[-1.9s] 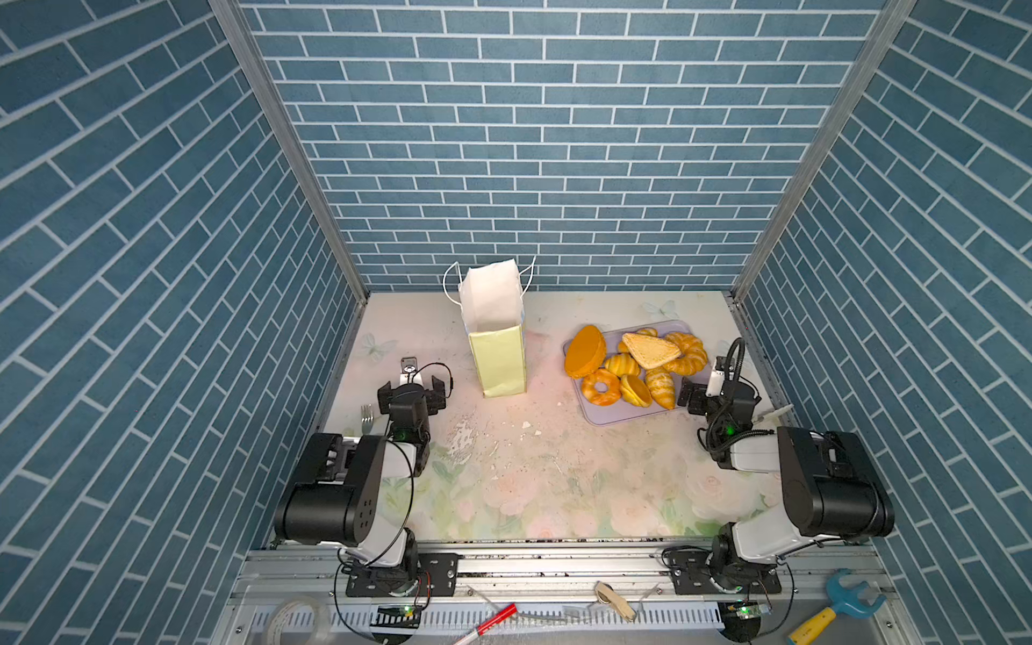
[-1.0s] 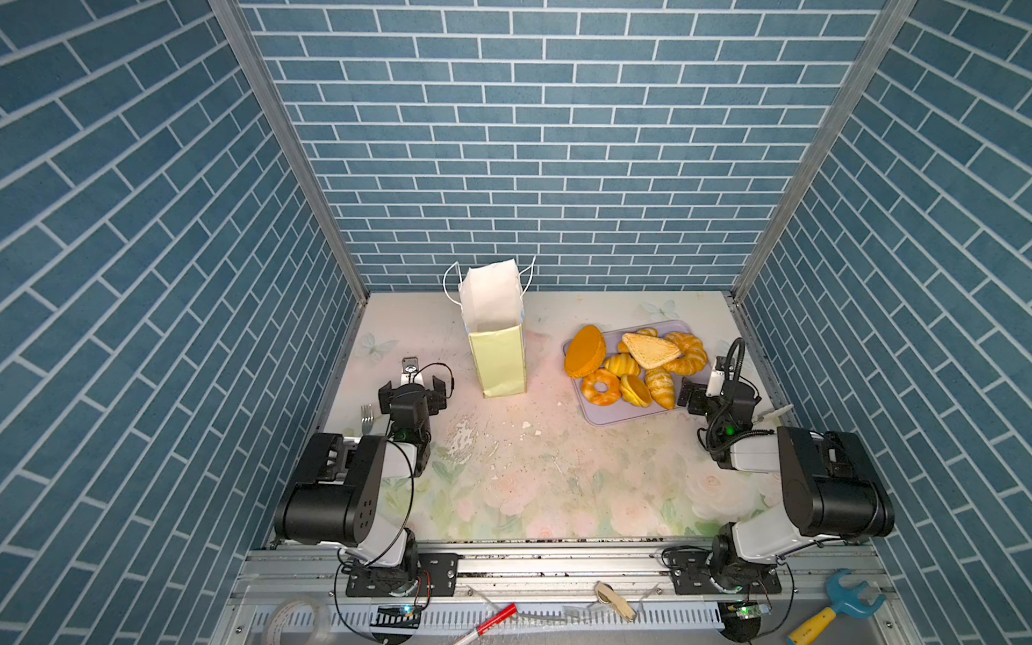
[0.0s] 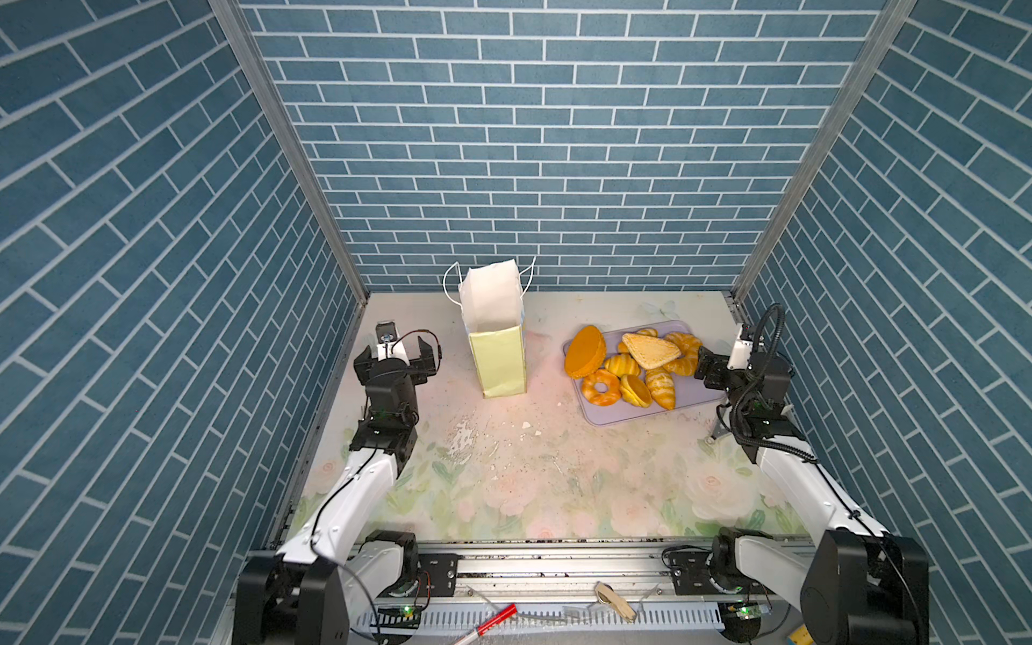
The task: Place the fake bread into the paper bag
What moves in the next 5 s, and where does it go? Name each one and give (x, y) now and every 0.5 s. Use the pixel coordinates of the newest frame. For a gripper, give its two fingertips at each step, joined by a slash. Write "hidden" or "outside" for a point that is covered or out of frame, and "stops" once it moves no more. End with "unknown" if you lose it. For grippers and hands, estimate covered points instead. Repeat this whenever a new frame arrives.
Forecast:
light green paper bag: (495, 329) (495, 329) (495, 329) (495, 329) (495, 329) (504, 329) (511, 335) (528, 352) (564, 361) (543, 361) (534, 361)
robot's left gripper: (373, 344)/(419, 337) (372, 293)/(423, 289) (413, 279)/(456, 278) (435, 297)/(469, 294) (453, 294)/(459, 293) (469, 294)/(469, 294) (484, 298)/(484, 298) (521, 296)/(521, 296) (545, 294)/(545, 294) (509, 318)/(511, 318) (486, 307)/(507, 307)
robot's right gripper: (700, 348)/(737, 354) (673, 314)/(709, 314) (626, 320)/(659, 314) (612, 329)/(642, 321) (610, 331)/(638, 324) (614, 332)/(642, 325) (614, 331)/(643, 324) (618, 331)/(647, 324) (631, 339)/(662, 333) (633, 334)/(667, 328) (669, 335)/(705, 342)

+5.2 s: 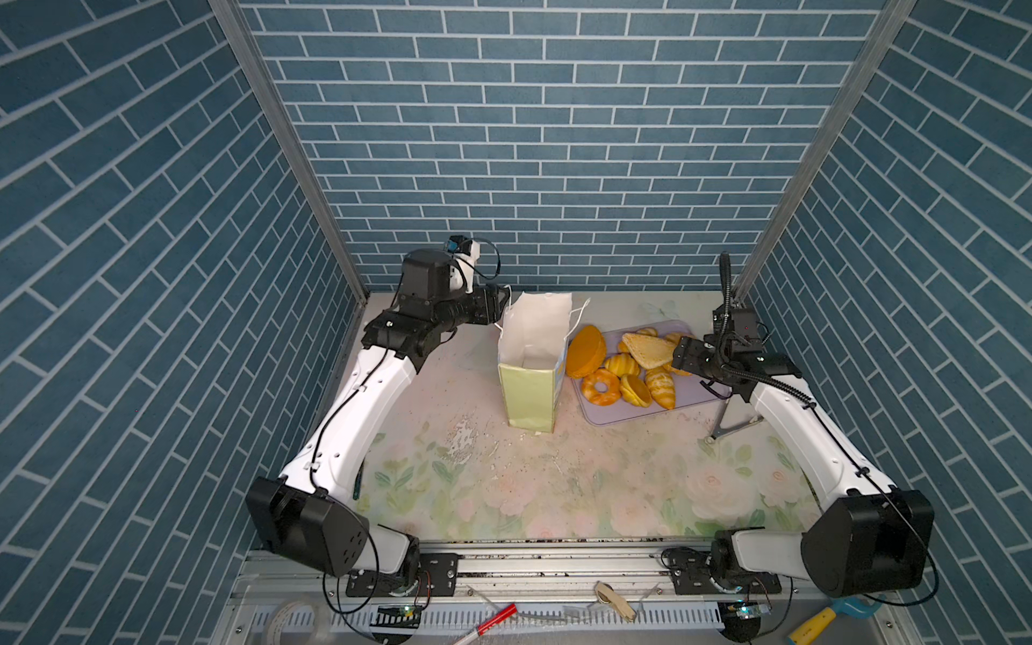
white-tipped metal tongs: (743, 411) (743, 411) (743, 411) (743, 411) (743, 411) (743, 411) (744, 410) (749, 400) (741, 374) (696, 340) (645, 332)
robot's left gripper: (486, 290)/(509, 292) (489, 296)/(493, 296) (473, 296)/(492, 291) (475, 286)/(496, 283) (476, 283)/(497, 283) (474, 283)/(496, 283) (472, 281)/(494, 281) (466, 270)/(489, 270) (464, 269)/(487, 269) (475, 265)/(498, 268) (496, 286)/(516, 291)
robot's right gripper: (676, 353)/(710, 364) (687, 361)/(720, 380) (712, 380)/(741, 408) (718, 407)/(745, 438) (718, 413)/(741, 441) (717, 416)/(739, 441) (723, 419)/(737, 434) (738, 415)/(755, 427) (745, 383)/(765, 393) (700, 350)/(719, 353) (653, 340)/(670, 340)

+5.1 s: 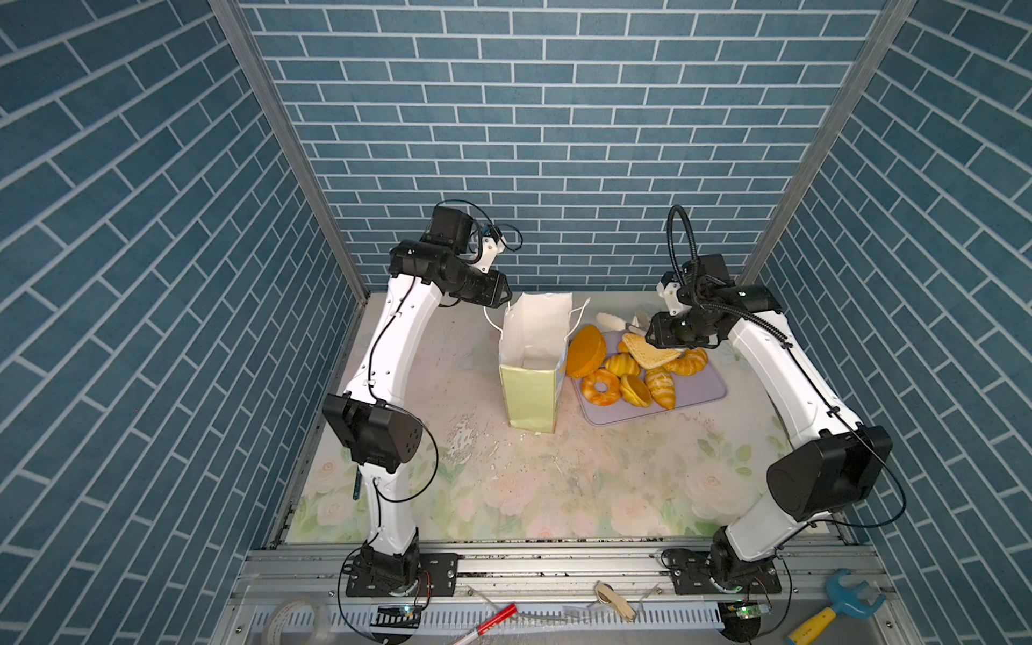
light green paper bag: (534, 361) (524, 358) (506, 351) (497, 350) stops
white-tipped metal tongs: (635, 331) (627, 336) (617, 340) (608, 344) (606, 349) (607, 352) (614, 348) (622, 343) (627, 314) (615, 263) (564, 254)
orange oval bread: (584, 352) (584, 352) (584, 352) (584, 352) (584, 351) (584, 350) (589, 352) (596, 352) (598, 316) (582, 257) (525, 250)
robot's left gripper: (496, 291)/(511, 294) (489, 298)/(489, 298) (467, 301)/(478, 300) (448, 295)/(473, 293) (439, 291)/(465, 289) (437, 290)/(464, 288) (433, 292)/(461, 290) (432, 292)/(460, 289) (418, 301)/(444, 295) (420, 298)/(446, 291) (429, 297)/(447, 292)
robot's right gripper: (648, 339)/(666, 338) (638, 345)/(655, 344) (626, 345)/(643, 344) (618, 352)/(634, 352) (614, 359)/(630, 360) (614, 365)/(626, 366) (624, 356)/(635, 356) (628, 355)/(639, 355) (639, 336)/(650, 335) (642, 277)/(653, 274) (575, 270)/(584, 263)

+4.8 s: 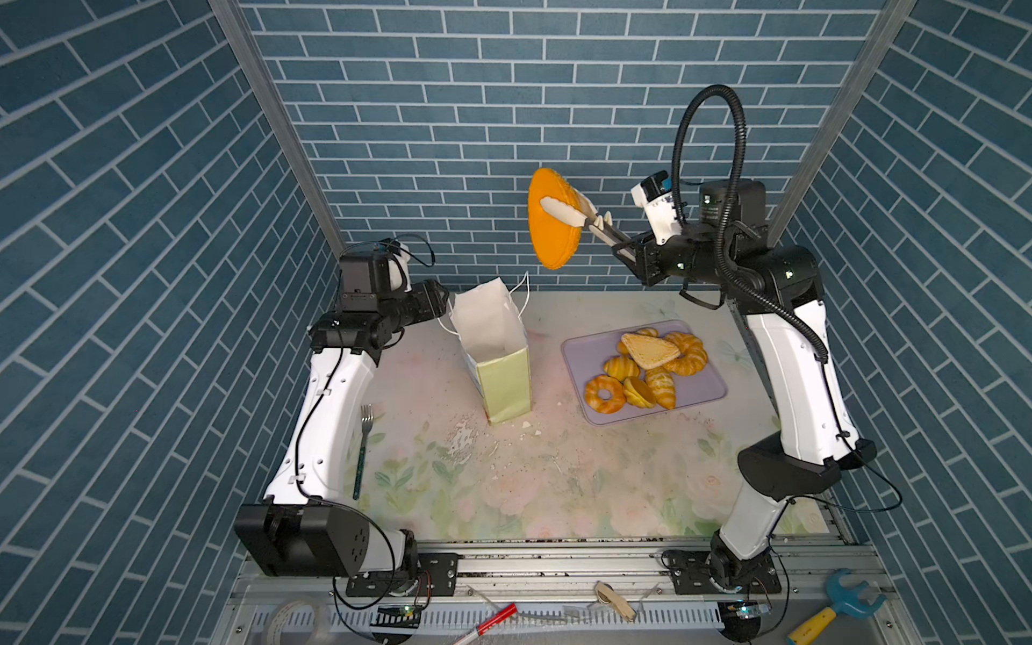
white-tipped metal tongs: (592, 227) (532, 284) (525, 309) (524, 318) (570, 304) (617, 290) (650, 302) (671, 337) (672, 353) stops
orange oval bread: (553, 218) (493, 287) (492, 317) (493, 329) hidden hidden hidden (490, 353) stops
robot's left gripper: (423, 297)/(448, 290) (434, 295)/(443, 292) (440, 294)/(441, 293) (443, 294)/(444, 293) (444, 292)/(445, 292) (445, 288)/(446, 288) stops
robot's right gripper: (613, 250)/(623, 245) (554, 298)/(562, 290) (549, 321)/(557, 313) (543, 329)/(553, 318) (546, 306)/(560, 293) (611, 268)/(629, 260) (674, 346)/(693, 345) (687, 362)/(707, 364) (678, 368)/(693, 370) stops

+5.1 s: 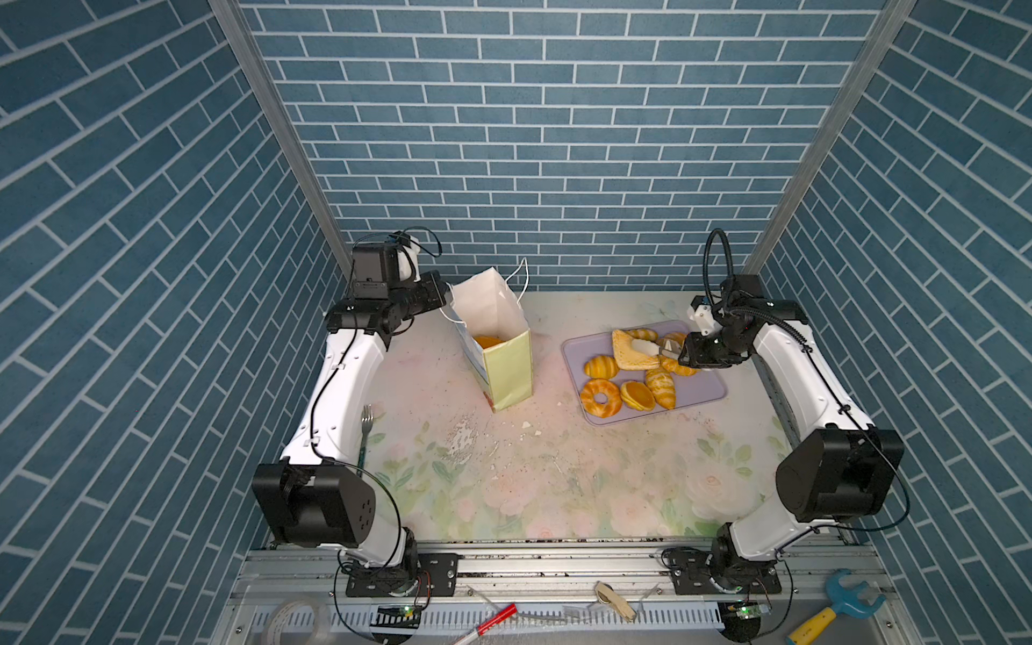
white-tipped metal tongs: (664, 350) (651, 351) (653, 352) (658, 350) (663, 345) (670, 344) (674, 340) (662, 313) (602, 280) (536, 291) (534, 304)
triangular toast slice: (634, 350) (633, 350) (632, 350) (632, 349) (632, 347) (636, 343) (638, 334) (622, 297) (556, 264) (491, 287) (493, 305)
robot's right gripper: (680, 362)/(695, 362) (664, 362)/(679, 360) (665, 367)/(676, 365) (672, 361)/(681, 359) (675, 361)/(684, 359) (683, 360)/(692, 358) (687, 360)/(697, 358) (682, 334)/(692, 331) (629, 287)/(638, 280) (553, 316)/(560, 307) (555, 324)/(563, 313)

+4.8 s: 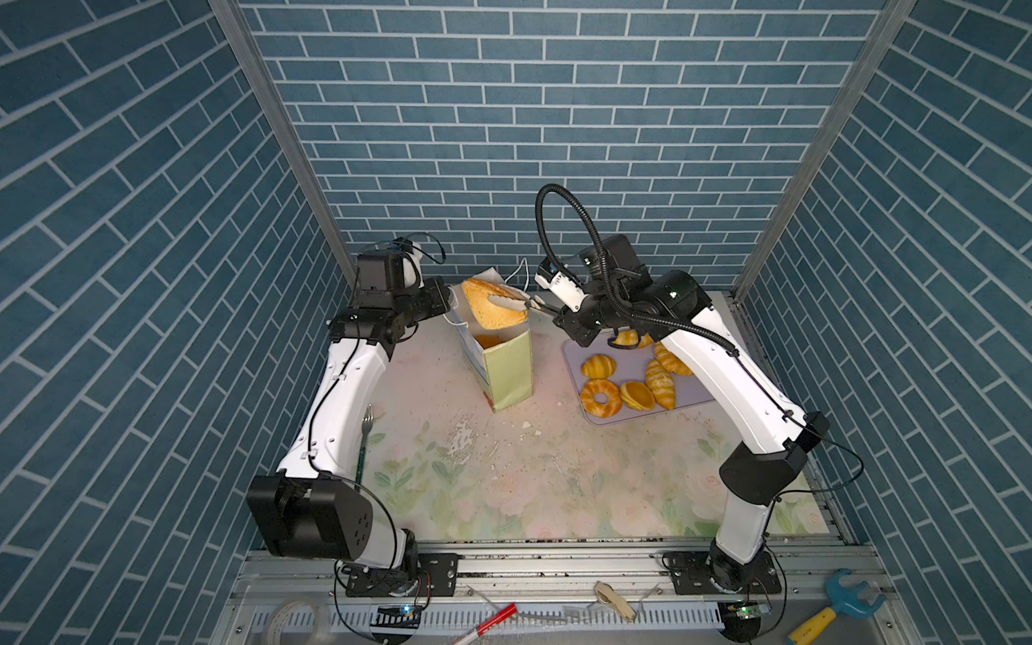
white-tipped metal tongs: (534, 305) (534, 303) (538, 298) (598, 291) (647, 327) (643, 355) (624, 369) (613, 371) (613, 369) (621, 352) (630, 337)
small round striped bun: (598, 368) (598, 368) (598, 368) (598, 368) (598, 368) (598, 368) (598, 368) (598, 366) (598, 364) (605, 348) (613, 329)
robot's left gripper: (449, 289)/(449, 289) (449, 291)/(449, 291) (449, 291)/(450, 291) (450, 291)/(450, 291) (442, 297)/(459, 292) (434, 298)/(461, 293) (432, 296)/(460, 292) (431, 294)/(459, 290) (431, 303)/(459, 298) stops
robot's right gripper: (555, 322)/(563, 313) (560, 320)/(571, 307) (564, 316)/(577, 301) (615, 299)/(630, 288) (666, 348)/(684, 344) (663, 373)/(679, 370) (638, 381)/(654, 377) (622, 380)/(639, 376) (622, 380)/(635, 377) (629, 367)/(641, 364) (643, 350)/(656, 347)

